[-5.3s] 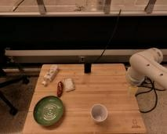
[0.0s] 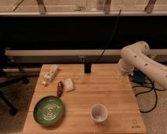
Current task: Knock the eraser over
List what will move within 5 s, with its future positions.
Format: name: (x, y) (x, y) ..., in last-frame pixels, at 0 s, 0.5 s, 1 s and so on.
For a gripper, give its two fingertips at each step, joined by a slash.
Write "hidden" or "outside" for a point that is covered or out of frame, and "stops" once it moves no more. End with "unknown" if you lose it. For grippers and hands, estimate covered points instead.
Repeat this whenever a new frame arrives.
robot's right gripper: (120, 85)/(116, 68) (119, 84)/(114, 67) (118, 83)/(113, 67) (117, 82)/(112, 66) (115, 81)/(111, 65) (114, 80)/(110, 65) (113, 78)/(109, 66) (110, 73)/(109, 69) (108, 72)/(108, 69) (107, 71)/(106, 69) (105, 70)/(104, 68)

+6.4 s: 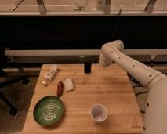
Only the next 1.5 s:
robot's right gripper: (99, 70)/(98, 68) (94, 70)/(93, 68) (91, 68)/(90, 66) (87, 65)/(86, 63)

